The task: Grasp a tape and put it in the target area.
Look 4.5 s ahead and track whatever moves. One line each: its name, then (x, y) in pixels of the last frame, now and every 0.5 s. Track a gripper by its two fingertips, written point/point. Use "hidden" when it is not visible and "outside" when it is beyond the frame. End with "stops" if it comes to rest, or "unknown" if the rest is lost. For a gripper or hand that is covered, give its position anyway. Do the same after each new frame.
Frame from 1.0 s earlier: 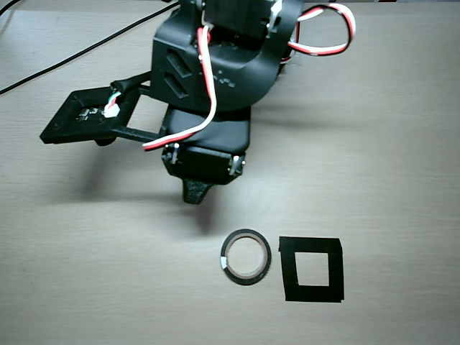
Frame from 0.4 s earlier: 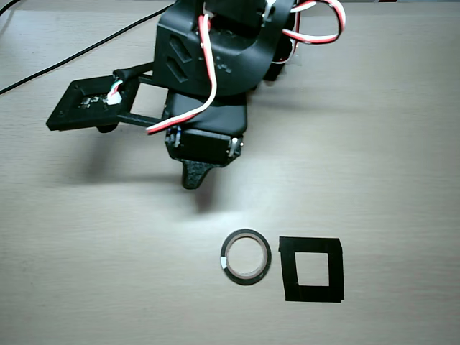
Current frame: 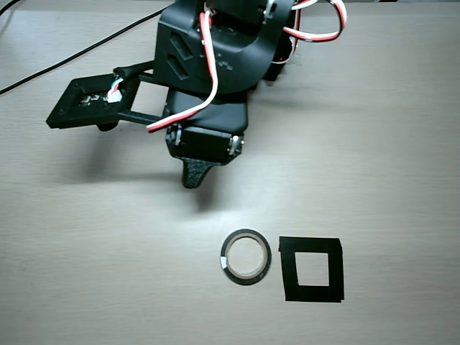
black tape roll: (246, 257) (246, 257) (246, 257) (246, 257) (246, 257) (246, 257) (249, 254) (276, 259) (330, 268) hidden
robot gripper: (194, 183)/(190, 187) (194, 184)/(190, 188) (226, 192)/(229, 196) (238, 205)/(244, 217) (251, 217)/(259, 239) (245, 222)/(254, 249) (247, 225)/(252, 240) (273, 232)/(278, 244) (319, 243)/(325, 253) (310, 245)/(317, 257)

